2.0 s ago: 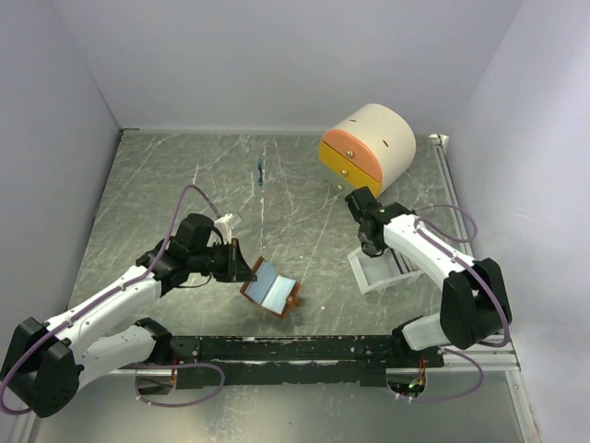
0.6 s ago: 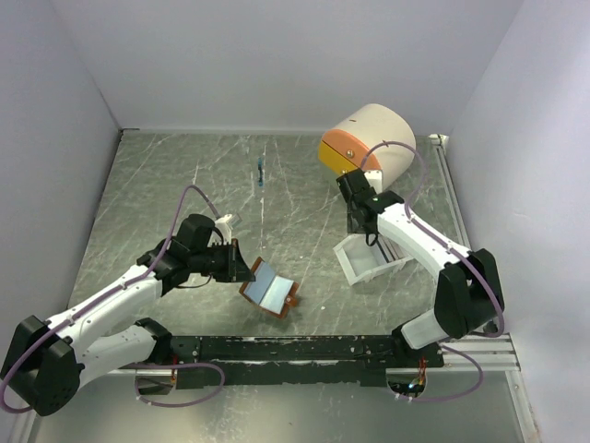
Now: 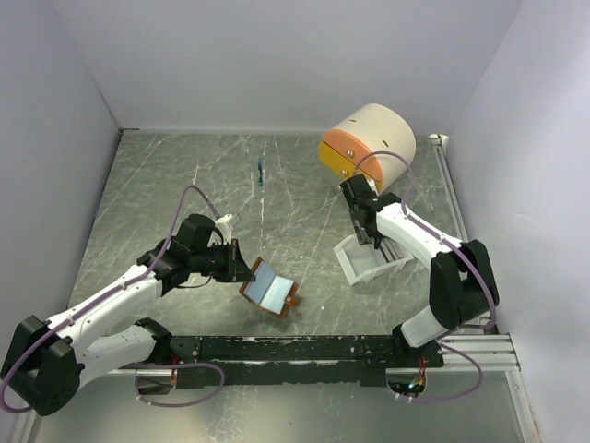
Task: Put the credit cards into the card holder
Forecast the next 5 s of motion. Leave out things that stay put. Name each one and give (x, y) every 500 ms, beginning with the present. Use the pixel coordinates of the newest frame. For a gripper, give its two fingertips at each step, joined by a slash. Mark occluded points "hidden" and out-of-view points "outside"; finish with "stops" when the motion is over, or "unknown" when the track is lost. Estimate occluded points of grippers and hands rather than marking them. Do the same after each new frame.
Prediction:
brown card holder with blue sleeves: (271, 289) (271, 289) (271, 289) (271, 289) (271, 289) (271, 289) (271, 289) (271, 289) (272, 287) (276, 280) (278, 278)
grey card with black stripe: (383, 250) (383, 250) (383, 250) (383, 250) (381, 250) (380, 250) (380, 250) (380, 250) (379, 249) (364, 240) (332, 241)
robot's left gripper: (254, 278)/(254, 278) (254, 278)/(254, 278) (254, 278)/(254, 278) (254, 278)/(254, 278) (254, 278)/(254, 278) (254, 278)/(254, 278) (254, 278)/(254, 278) (254, 278)/(254, 278) (254, 278)/(254, 278) (262, 266)/(262, 266) (260, 275)/(260, 275)
robot's right gripper: (372, 240)/(388, 236) (377, 247)/(391, 242) (381, 245)/(393, 241) (378, 246)/(392, 241) (383, 243)/(392, 240) (384, 241)/(389, 240) (384, 241)/(387, 241) (380, 241)/(381, 241) (377, 238)/(377, 238) (372, 228)/(373, 228) (336, 231)/(336, 231)

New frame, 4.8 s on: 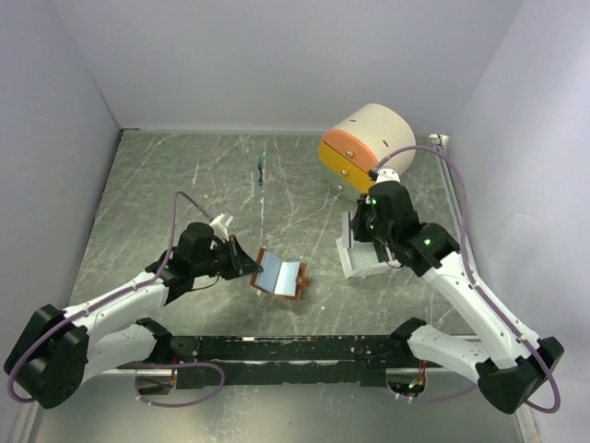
brown card holder with blue sleeves: (279, 275) (276, 284) (272, 287) (271, 289) (271, 290) stops
grey card with black stripe: (348, 230) (300, 265) (282, 285) (282, 287) (281, 289) stops
robot's left gripper: (261, 268)/(261, 268) (258, 280)/(258, 280) (253, 286)/(254, 285) (247, 290)/(251, 289) (249, 290)/(249, 290) stops
robot's right gripper: (351, 224)/(351, 224) (300, 259)/(300, 259) (285, 277)/(286, 277) (288, 282)/(289, 282) (288, 284)/(289, 284) (287, 282)/(288, 282) (287, 283)/(288, 283) (288, 284)/(288, 285) (287, 288)/(288, 288) (282, 284)/(283, 284) (286, 287)/(287, 287)

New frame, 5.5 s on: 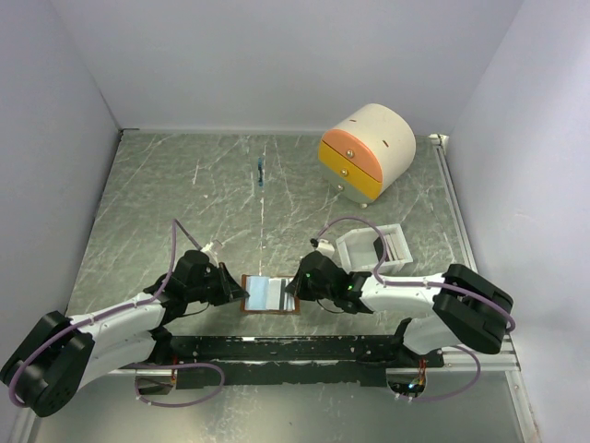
robot's left gripper: (246, 294)/(247, 294) (246, 294)/(247, 294) (247, 295)/(248, 295) (248, 295)/(248, 295) (247, 294)/(247, 294) (247, 295)/(247, 295) (245, 293)/(248, 292) (239, 285)/(250, 282) (238, 275)/(252, 272) (254, 278)/(260, 278) (267, 287)/(273, 287)
robot's right gripper: (287, 289)/(287, 289) (284, 290)/(284, 290) (276, 290)/(279, 291) (274, 292)/(275, 292) (270, 291)/(276, 291) (264, 291)/(270, 291) (267, 285)/(275, 284) (287, 261)/(297, 260) (339, 244)/(349, 245) (367, 235)/(378, 236) (382, 238)/(392, 238)

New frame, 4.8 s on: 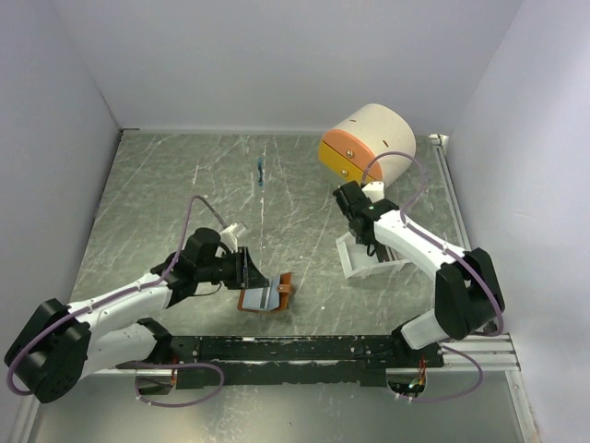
black credit card: (381, 248) (381, 248) (382, 248) (384, 247) (386, 247) (386, 247) (387, 247) (383, 243) (373, 236) (340, 236) (304, 246)
robot's left gripper: (263, 283)/(268, 283) (271, 289)/(276, 289) (271, 291)/(277, 291) (270, 291)/(275, 291) (269, 292)/(274, 292) (269, 292)/(275, 292) (269, 292)/(274, 292) (269, 293)/(275, 292) (266, 283)/(276, 283) (268, 266)/(279, 266) (282, 264)/(287, 264)
robot's right gripper: (372, 239)/(383, 239) (383, 239)/(393, 239) (382, 241)/(393, 240) (387, 241)/(394, 240) (388, 240)/(394, 239) (389, 239)/(392, 238) (386, 237)/(386, 237) (380, 233)/(380, 233) (375, 222)/(376, 222) (348, 220)/(349, 220) (312, 234)/(313, 235)

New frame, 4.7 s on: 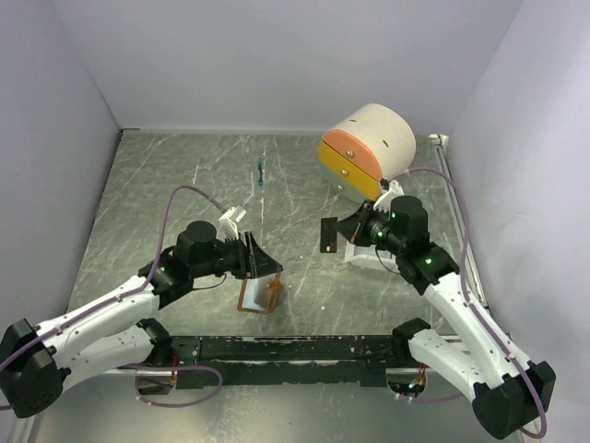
brown card holder with blue sleeves: (259, 293) (258, 293) (257, 293) (257, 293) hidden hidden hidden (270, 289) (269, 293) stops
black credit card: (328, 235) (291, 252) (273, 258) (262, 258) (223, 246) (185, 236) (167, 232) (186, 239) (214, 253) (241, 271) (238, 274)
robot's left gripper: (272, 267)/(282, 267) (282, 263)/(288, 264) (274, 261)/(277, 262) (264, 260)/(264, 260) (205, 231)/(205, 231) (165, 228)/(165, 228) (169, 231)/(169, 231) (188, 239)/(188, 239) (217, 256)/(217, 256) (246, 275)/(246, 275) (248, 279)/(248, 279)
robot's right gripper: (334, 225)/(335, 225) (299, 240)/(299, 240) (282, 246)/(282, 246) (277, 250)/(281, 251) (234, 272)/(253, 269) (237, 292)/(258, 283) (254, 293)/(274, 285) (271, 292)/(286, 286) (284, 288)/(295, 285) (294, 293)/(302, 291) (280, 286)/(288, 284)

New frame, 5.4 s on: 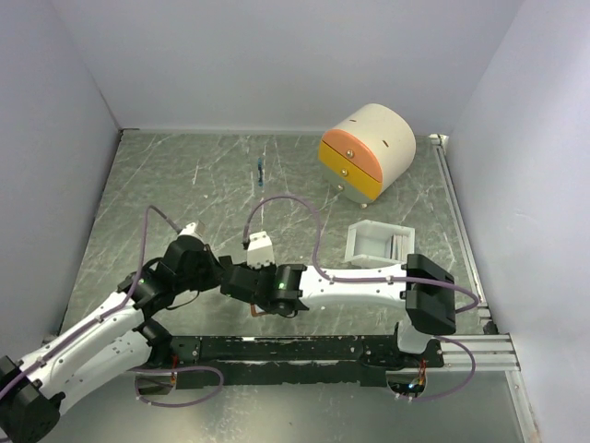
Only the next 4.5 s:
black credit card: (228, 273) (219, 269) (219, 269) (231, 274) (241, 279) (251, 284) (239, 274) (227, 265) stops
robot's left gripper: (230, 274)/(230, 274) (221, 270)/(221, 270) (221, 271)/(221, 271) (230, 275)/(230, 275) (244, 281)/(244, 281) (251, 285)/(251, 285) (244, 280)/(244, 280) (225, 263)/(225, 263) stops
robot's right gripper: (255, 288)/(263, 285) (266, 291)/(275, 288) (259, 293)/(277, 287) (277, 290)/(283, 288) (280, 290)/(285, 289) (285, 290)/(288, 289) (270, 288)/(287, 285) (270, 291)/(291, 285) (267, 292)/(291, 285) (268, 292)/(287, 287)

